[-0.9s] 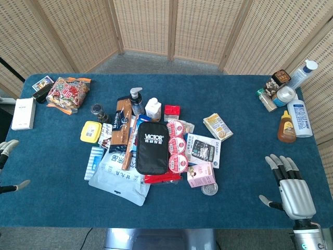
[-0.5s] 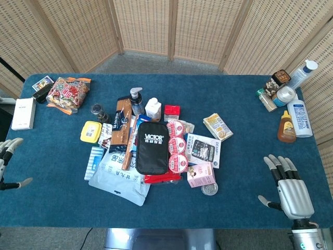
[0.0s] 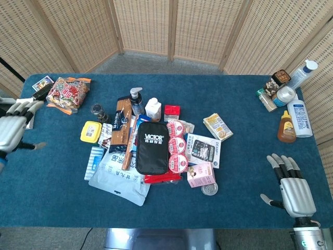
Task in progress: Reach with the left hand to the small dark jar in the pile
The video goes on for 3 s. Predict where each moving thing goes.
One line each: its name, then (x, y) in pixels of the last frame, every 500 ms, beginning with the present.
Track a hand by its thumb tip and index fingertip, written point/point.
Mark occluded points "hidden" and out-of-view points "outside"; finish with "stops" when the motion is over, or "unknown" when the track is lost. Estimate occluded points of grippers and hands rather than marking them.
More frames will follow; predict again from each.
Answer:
left robot hand: (46, 144)/(43, 103) (86, 128)/(92, 92) (97, 126)/(101, 93) (104, 124)/(106, 97) (104, 122)/(104, 105) (102, 120)/(102, 107) (102, 119)/(101, 106)
right robot hand: (261, 195)/(267, 156) (265, 192)/(274, 154) (267, 192)/(276, 154) (269, 191)/(278, 153) stops

